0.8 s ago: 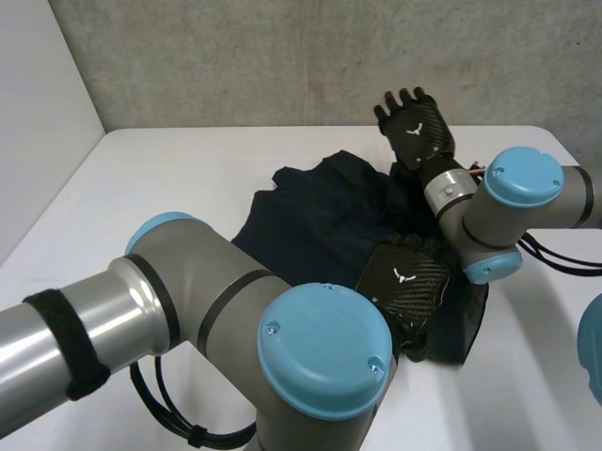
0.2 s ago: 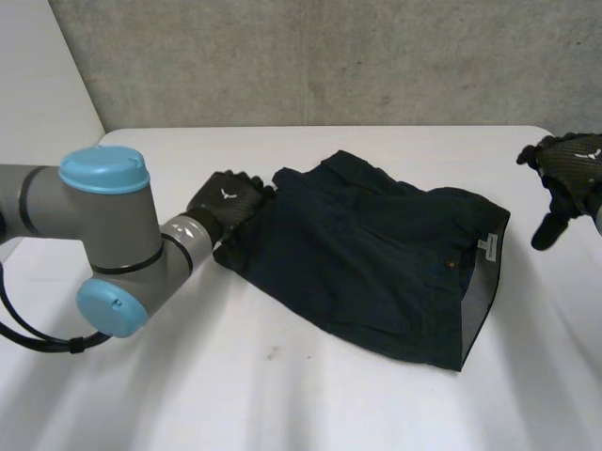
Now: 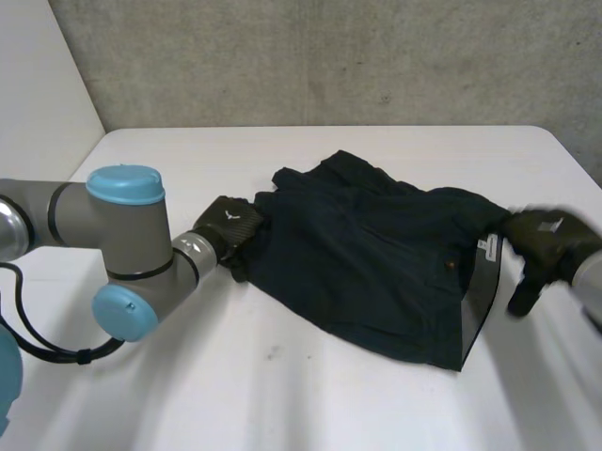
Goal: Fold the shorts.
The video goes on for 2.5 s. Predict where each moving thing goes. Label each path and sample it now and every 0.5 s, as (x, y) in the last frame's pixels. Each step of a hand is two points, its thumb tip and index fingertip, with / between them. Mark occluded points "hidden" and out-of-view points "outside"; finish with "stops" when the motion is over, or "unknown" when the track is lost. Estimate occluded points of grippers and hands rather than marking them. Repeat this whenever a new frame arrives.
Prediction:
dark navy shorts: (369, 259) (368, 255) (367, 250) (368, 246) (370, 237) (373, 220)
left robot hand: (240, 277)/(263, 224) (233, 282)/(259, 231) (226, 284)/(253, 238) (228, 280)/(253, 236) (230, 251)/(251, 212) (211, 201)/(229, 177)
right robot hand: (515, 312)/(496, 227) (475, 334)/(455, 273) (453, 336)/(433, 292) (454, 319)/(438, 278) (461, 285)/(446, 247) (473, 217)/(460, 184)

